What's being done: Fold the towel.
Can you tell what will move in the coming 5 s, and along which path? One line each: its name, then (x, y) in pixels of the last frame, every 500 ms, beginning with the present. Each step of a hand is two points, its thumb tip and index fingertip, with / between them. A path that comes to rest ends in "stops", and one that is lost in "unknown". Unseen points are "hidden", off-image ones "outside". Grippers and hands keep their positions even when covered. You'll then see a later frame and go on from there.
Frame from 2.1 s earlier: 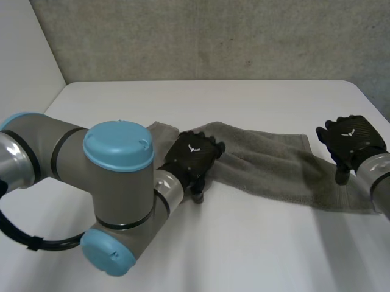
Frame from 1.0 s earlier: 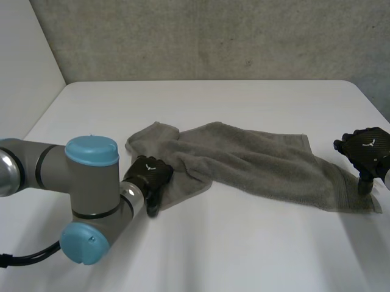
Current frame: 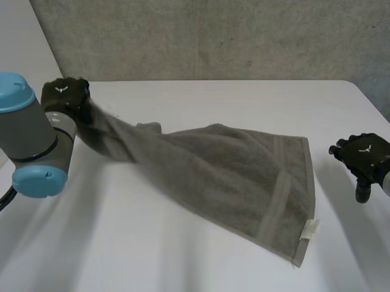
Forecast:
gray towel: (224, 176) (221, 176) (221, 176) (220, 176) (214, 171) (211, 158) (211, 143) (209, 112) (204, 15) (199, 121) (210, 150)
left robot hand: (89, 120)/(88, 100) (102, 137)/(105, 117) (103, 139)/(106, 119) (104, 141)/(107, 121) (105, 143)/(108, 123) (91, 115)/(94, 94) (73, 80)/(77, 58) (59, 52)/(63, 29) outside (93, 119)/(100, 102) (90, 149)/(98, 131)
right robot hand: (361, 200)/(331, 151) (307, 247)/(263, 195) (296, 270)/(256, 210) (295, 263)/(259, 217) (300, 236)/(276, 205) (323, 173)/(304, 147) (350, 103)/(335, 78) (372, 46)/(360, 23) outside (318, 118)/(304, 98) (354, 142)/(340, 125)

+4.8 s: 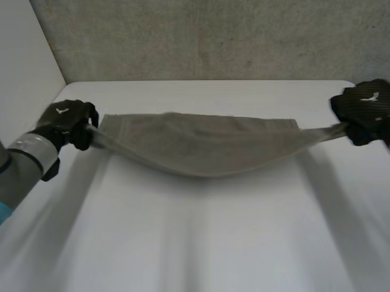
gray towel: (205, 142) (216, 161) (215, 157) (214, 153) (214, 154) (214, 155) (225, 156) (277, 162) (229, 163) (219, 164) (219, 164)
left robot hand: (87, 143)/(95, 126) (93, 157)/(103, 138) (102, 142)/(108, 126) (111, 133)/(113, 116) (118, 146)/(121, 113) (126, 158)/(129, 111) (131, 168)/(135, 108) (129, 167)/(133, 106) (130, 167)/(133, 107) (141, 160)/(146, 95) (164, 167)/(174, 105)
right robot hand: (353, 136)/(339, 118) (356, 151)/(341, 136) (336, 138)/(325, 122) (320, 131)/(313, 115) (321, 149)/(313, 132) (322, 167)/(314, 148) (323, 182)/(314, 162) outside (169, 161)/(162, 148) (236, 152)/(217, 109) (270, 183)/(254, 156)

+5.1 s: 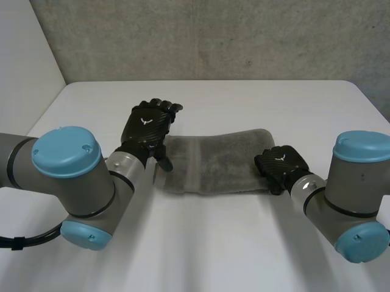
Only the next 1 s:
gray towel: (219, 164) (206, 168) (192, 173)
left robot hand: (169, 169)/(180, 108) (156, 154)/(162, 90) (143, 139)/(143, 73)
right robot hand: (275, 191)/(260, 170) (238, 177)/(221, 149) (201, 162)/(182, 128)

